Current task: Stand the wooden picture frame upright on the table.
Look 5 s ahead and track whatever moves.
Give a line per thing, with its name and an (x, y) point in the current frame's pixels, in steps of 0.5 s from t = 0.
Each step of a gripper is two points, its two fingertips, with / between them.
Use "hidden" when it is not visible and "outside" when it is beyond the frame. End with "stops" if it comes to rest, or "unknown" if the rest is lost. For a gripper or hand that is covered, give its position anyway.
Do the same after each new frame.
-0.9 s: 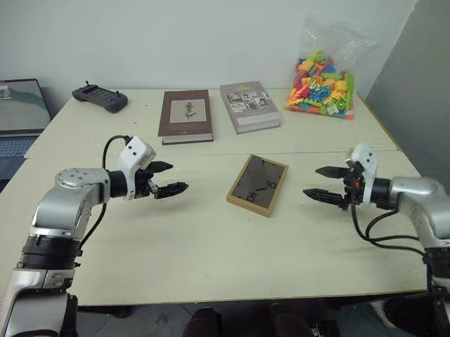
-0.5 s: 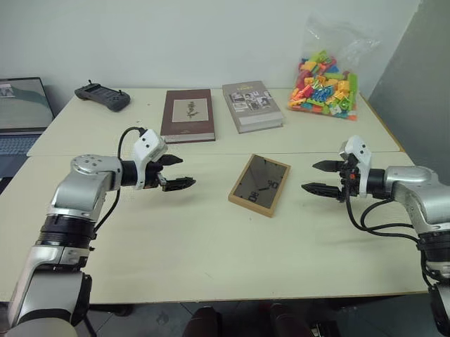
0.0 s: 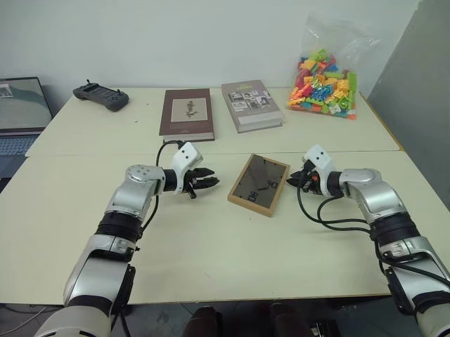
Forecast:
wooden picture frame: (259, 185) (251, 185) (240, 213) (237, 219) (236, 220) (226, 225) (223, 227) (218, 211) (217, 185) (221, 175) (226, 175)
left gripper: (214, 172)/(219, 180) (231, 197)/(233, 199) (219, 225)/(221, 227) (201, 233)/(203, 238) (207, 237)/(209, 237) (218, 235)/(225, 230) (223, 241)/(227, 237) (217, 229)/(221, 227) (213, 206)/(217, 205) (215, 196)/(219, 195) (220, 196)/(223, 195)
right gripper: (290, 175)/(286, 180) (273, 178)/(271, 180) (262, 204)/(260, 206) (268, 205)/(267, 207) (267, 206)/(266, 208) (250, 210)/(248, 212) (247, 210)/(246, 213) (257, 191)/(256, 196) (241, 161)/(238, 180) (226, 151)/(219, 184) (240, 151)/(233, 183)

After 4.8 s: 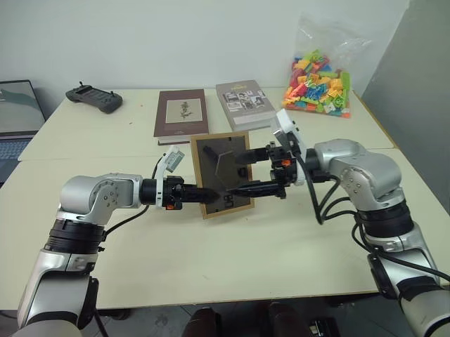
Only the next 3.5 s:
wooden picture frame: (222, 175) (232, 174) (239, 177) (244, 182) (248, 160) (247, 127) (237, 150) (231, 164)
left gripper: (217, 196)/(220, 195) (225, 196)/(229, 195) (230, 198)/(235, 197) (228, 200)/(233, 196) (206, 177)/(221, 179) (186, 156)/(214, 172) (196, 168)/(223, 185) (202, 176)/(229, 193)
right gripper: (233, 159)/(226, 191) (249, 140)/(244, 172) (254, 136)/(254, 162) (248, 153)/(253, 165) (252, 148)/(253, 154) (252, 143)/(246, 151) (246, 160)/(241, 173) (243, 171)/(238, 186)

